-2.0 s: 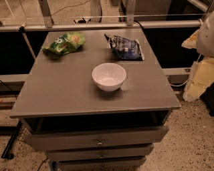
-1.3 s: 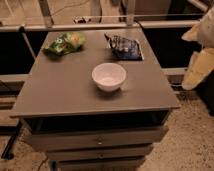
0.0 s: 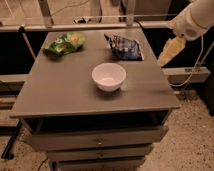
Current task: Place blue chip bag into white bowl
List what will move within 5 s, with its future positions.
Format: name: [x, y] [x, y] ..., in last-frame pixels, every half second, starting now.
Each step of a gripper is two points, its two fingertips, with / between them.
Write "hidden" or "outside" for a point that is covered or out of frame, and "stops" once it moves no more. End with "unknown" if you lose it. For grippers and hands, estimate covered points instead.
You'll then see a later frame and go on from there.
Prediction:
blue chip bag: [125, 48] [125, 48] [125, 48] [125, 48] [125, 48] [125, 48] [125, 48] [125, 48] [124, 47] [122, 44] [120, 41]
robot gripper with yellow fingers: [159, 64]/[166, 25] [150, 64]/[159, 28] [142, 63]/[152, 29] [136, 62]/[146, 31] [132, 60]/[143, 32] [130, 60]/[142, 34] [129, 60]/[140, 36] [127, 61]/[135, 42] [128, 58]/[132, 50] [129, 51]/[132, 44] [129, 46]/[131, 40]

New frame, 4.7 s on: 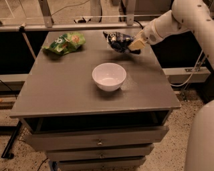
blue chip bag: [122, 43] [119, 40] [117, 41] [113, 44] [110, 47] [105, 51] [101, 55] [98, 59] [100, 62] [101, 62] [102, 63]
robot gripper with yellow fingers: [129, 48]/[132, 42] [128, 45]/[130, 38] [127, 45]/[128, 38] [125, 47]/[125, 39] [123, 49]/[123, 39] [119, 53]/[118, 43] [115, 57]/[114, 46] [113, 61]/[112, 50] [113, 63]/[113, 52] [114, 64]/[114, 53] [116, 65]/[115, 54]

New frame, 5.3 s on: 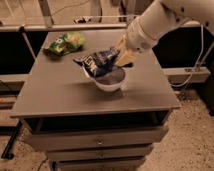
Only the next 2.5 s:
blue chip bag: [102, 62] [104, 67] [105, 69] stops
robot gripper with yellow fingers: [115, 64]/[115, 53] [119, 76]/[114, 40] [122, 80]/[117, 35] [131, 82]/[126, 35] [153, 87]/[150, 39] [168, 91]/[169, 43]

